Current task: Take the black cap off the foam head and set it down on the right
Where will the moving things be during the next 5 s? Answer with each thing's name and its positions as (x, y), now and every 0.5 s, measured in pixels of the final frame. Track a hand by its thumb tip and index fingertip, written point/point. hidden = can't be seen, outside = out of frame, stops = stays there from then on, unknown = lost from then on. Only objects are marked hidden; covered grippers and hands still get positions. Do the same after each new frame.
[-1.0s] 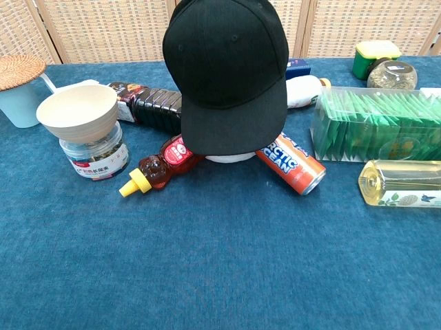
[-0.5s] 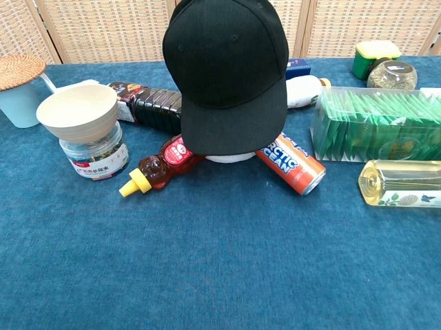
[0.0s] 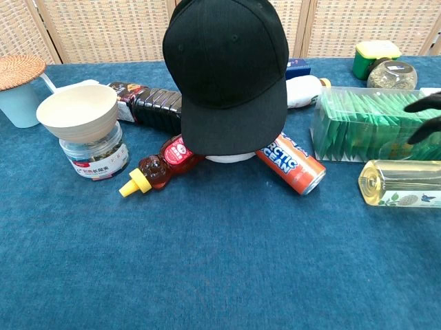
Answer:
black baseball cap: (227, 73) (227, 73) (227, 73) (227, 73) (225, 72) (223, 69) (220, 56) (219, 42) (213, 22) (206, 6) (204, 1)
white foam head: (229, 78) (229, 78) (229, 78) (229, 78) (228, 77) (226, 76) (224, 72) (224, 71) (222, 68) (223, 71) (227, 77)
orange soda can: (284, 156) (284, 156) (284, 156) (284, 156) (284, 156) (284, 156) (285, 157) (285, 157) (287, 156) (289, 158) (289, 164)
white drink bottle with yellow lid: (287, 94) (287, 94) (287, 94) (287, 94) (287, 94) (287, 94) (287, 94) (287, 94) hidden (275, 89) (277, 86)
five-fingered robot hand: (440, 203)/(408, 142) (369, 184)/(313, 118) (306, 191)/(245, 135) (271, 177)/(214, 127) (265, 167)/(201, 118) (245, 151)/(196, 116) (222, 132)/(190, 112) (207, 101)/(184, 93) (195, 57)/(174, 48) (190, 19)/(170, 12) (189, 0)/(171, 0)

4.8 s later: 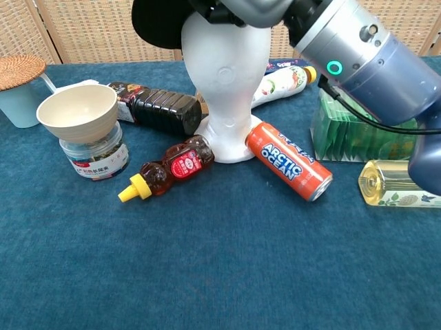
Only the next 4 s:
black baseball cap: (200, 1) (210, 0) (224, 0) hidden hidden hidden (376, 41) (343, 85) (344, 85)
orange soda can: (289, 162) (289, 167) (250, 211) (218, 241) (199, 258) stops

